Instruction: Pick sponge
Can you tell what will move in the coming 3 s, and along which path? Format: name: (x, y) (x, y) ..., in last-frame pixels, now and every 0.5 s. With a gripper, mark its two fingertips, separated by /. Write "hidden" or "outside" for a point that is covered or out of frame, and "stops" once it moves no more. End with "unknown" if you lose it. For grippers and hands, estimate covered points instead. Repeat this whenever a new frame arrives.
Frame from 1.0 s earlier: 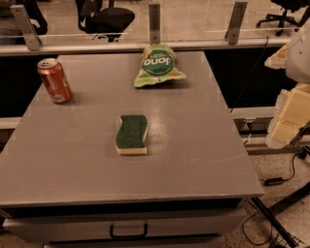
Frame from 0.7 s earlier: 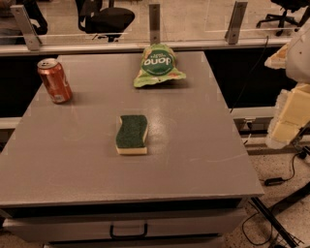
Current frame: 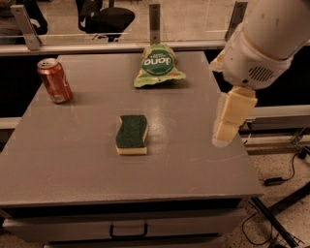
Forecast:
robot gripper: (219, 143)/(212, 66) (183, 148)/(175, 80) (155, 155)/(150, 93) (142, 161)/(140, 100) (130, 167)/(130, 107) (126, 159)/(128, 121) (125, 151)/(127, 121)

